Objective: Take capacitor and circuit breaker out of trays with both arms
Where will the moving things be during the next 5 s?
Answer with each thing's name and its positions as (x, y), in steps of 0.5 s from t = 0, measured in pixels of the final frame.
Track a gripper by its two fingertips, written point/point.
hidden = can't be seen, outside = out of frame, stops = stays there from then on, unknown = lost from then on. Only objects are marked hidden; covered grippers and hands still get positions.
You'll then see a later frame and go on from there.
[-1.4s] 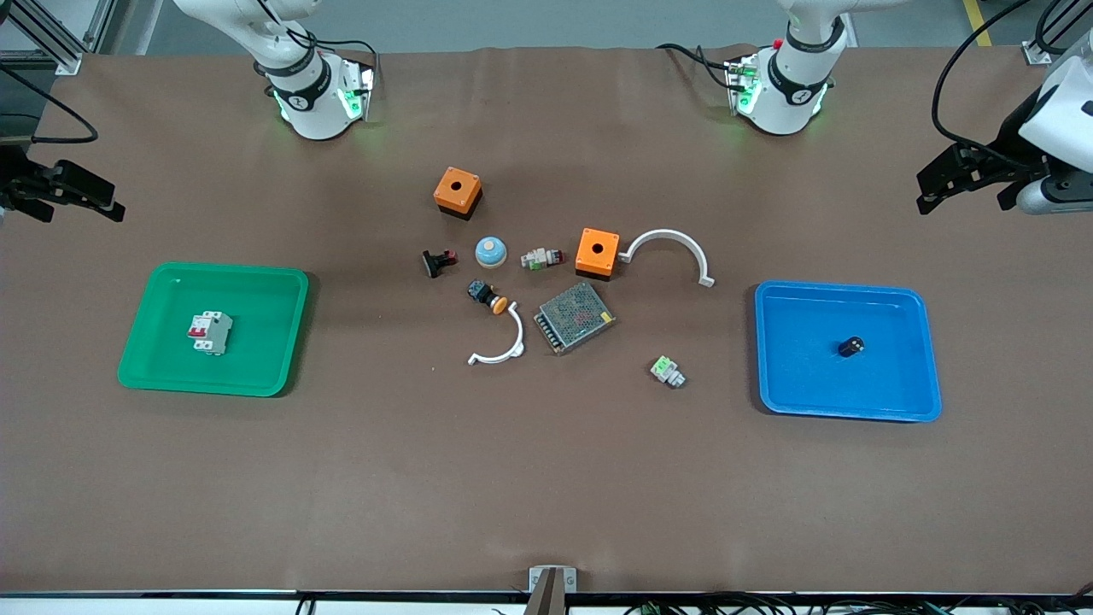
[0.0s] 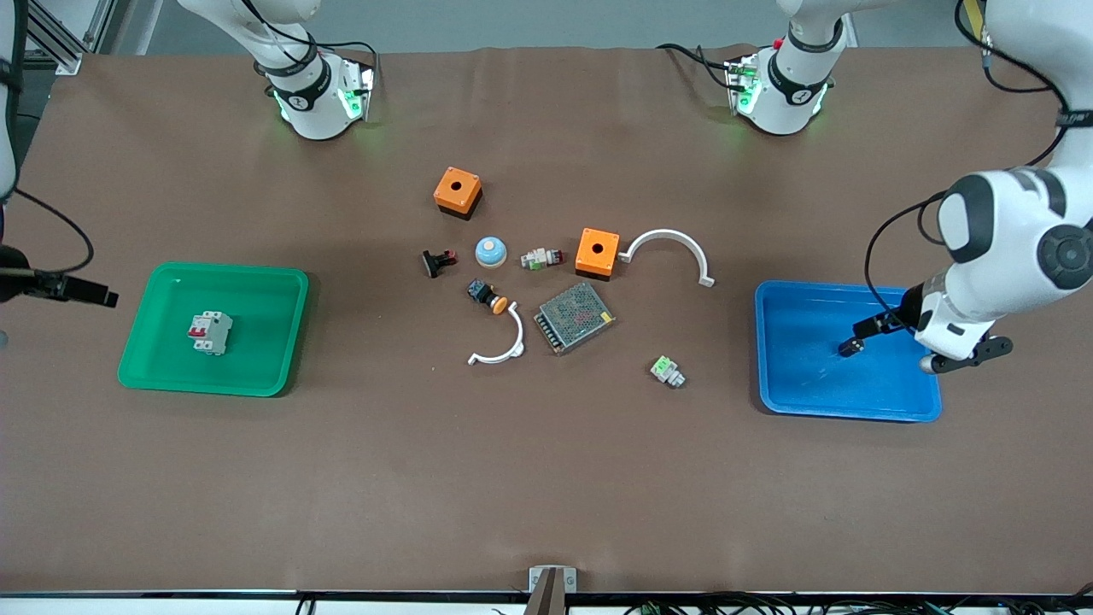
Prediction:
white circuit breaker with red switches: (210, 331) (210, 331) (210, 331) (210, 331) (207, 331) (275, 337) (380, 334) (431, 332) (453, 328) (463, 326) (463, 326)
small black capacitor: (850, 347) (850, 347) (850, 347) (850, 347) (796, 326) (699, 305) (656, 307) stops
robot's left gripper: (859, 334)/(901, 321) (848, 350)/(882, 340) (847, 350)/(870, 343) (846, 349)/(861, 344) (793, 330)/(809, 325) (696, 302)/(710, 294) (656, 303)/(669, 295) (653, 321)/(680, 302) (720, 331)/(767, 310) (823, 341)/(879, 324) (932, 358)/(1002, 347)
robot's right gripper: (58, 292)/(114, 300) (115, 328)/(164, 333) (178, 334)/(221, 337) (192, 330)/(227, 332) (205, 329)/(222, 329) (260, 333)/(278, 336) (382, 326)/(401, 329) (429, 326)/(447, 329) (457, 321)/(475, 324) (441, 324)/(476, 331) (344, 349)/(395, 356)

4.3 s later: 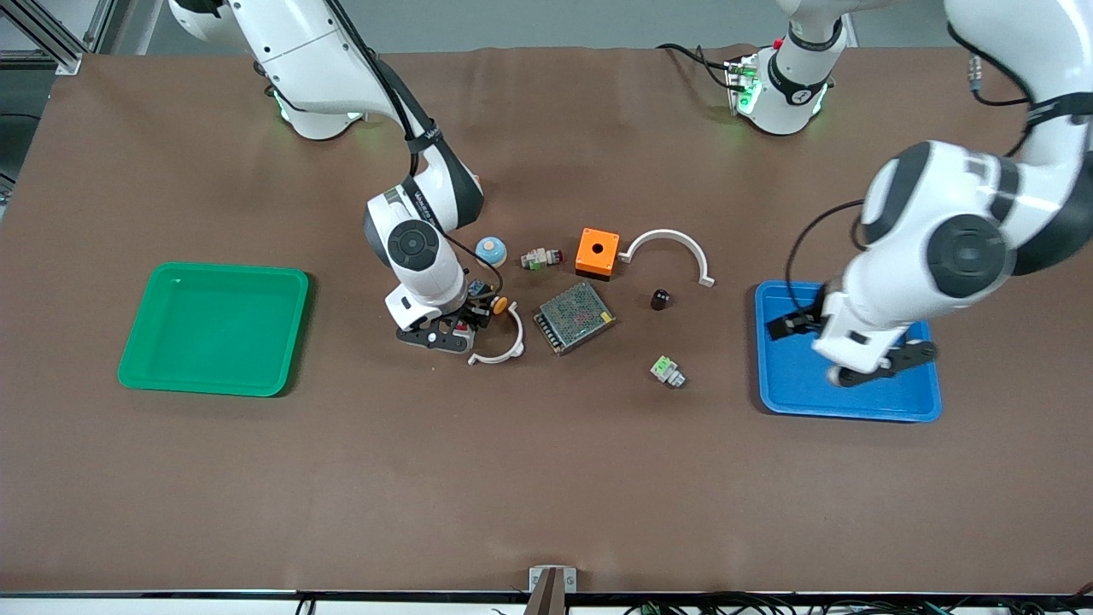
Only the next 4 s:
robot's left gripper: (776, 331)/(830, 313) (887, 354)/(951, 338) (987, 352)/(1063, 343) (977, 260)/(1057, 253) (958, 190)/(1036, 184) (935, 189)/(1010, 186) (933, 192)/(1007, 190) (929, 196)/(1003, 194) (927, 199)/(1001, 197)
robot's right gripper: (452, 322)/(476, 326) (404, 338)/(451, 347) (238, 338)/(292, 342) (108, 300)/(169, 301) (80, 298)/(145, 300) (70, 287)/(134, 290) (67, 257)/(131, 260) (70, 229)/(133, 230) (75, 210)/(138, 211)

